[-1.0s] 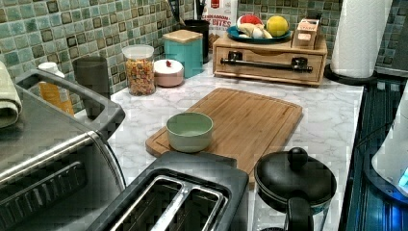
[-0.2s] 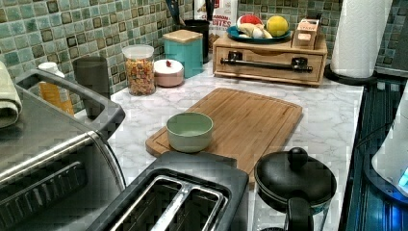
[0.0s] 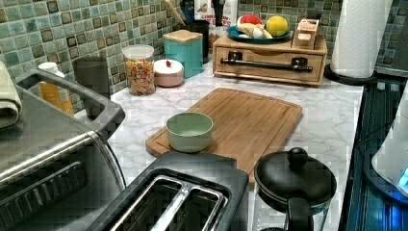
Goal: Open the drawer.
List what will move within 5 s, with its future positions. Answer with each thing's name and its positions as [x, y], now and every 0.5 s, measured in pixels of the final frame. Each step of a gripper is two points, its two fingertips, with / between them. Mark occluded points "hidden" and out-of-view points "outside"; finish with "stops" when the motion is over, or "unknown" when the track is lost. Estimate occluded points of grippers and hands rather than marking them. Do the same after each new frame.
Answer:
wooden drawer with black handle: [270, 58] [270, 58] [270, 58] [270, 58] [270, 58] [270, 58] [270, 58] [270, 58] [268, 61] [266, 67] [263, 73]
black robot gripper: [190, 24]/[219, 26] [217, 36]/[231, 30] [231, 39]/[240, 30] [239, 50]/[246, 38] [242, 58]/[249, 44] [253, 74]/[257, 57] [256, 82]/[260, 65] [256, 86]/[261, 69] [252, 92]/[258, 75] [244, 101]/[252, 83] [239, 109]/[248, 90]

